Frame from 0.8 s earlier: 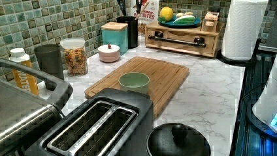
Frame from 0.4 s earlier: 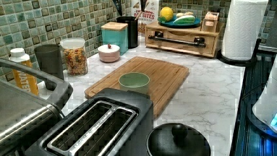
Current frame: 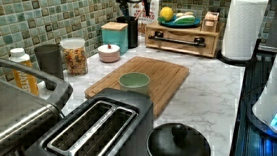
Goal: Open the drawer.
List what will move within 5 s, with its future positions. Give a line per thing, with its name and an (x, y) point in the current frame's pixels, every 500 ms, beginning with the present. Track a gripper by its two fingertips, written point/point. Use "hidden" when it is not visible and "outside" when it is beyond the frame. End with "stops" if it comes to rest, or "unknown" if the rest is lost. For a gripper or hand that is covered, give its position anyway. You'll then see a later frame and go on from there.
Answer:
robot gripper: (128, 20)/(148, 16) (141, 23)/(156, 18) (154, 26)/(165, 19) (159, 28)/(168, 20) (162, 34)/(169, 25) (166, 40)/(173, 30) (169, 44)/(177, 35) (167, 49)/(175, 40) (167, 53)/(175, 44) (168, 55)/(176, 45) (163, 58)/(172, 49)

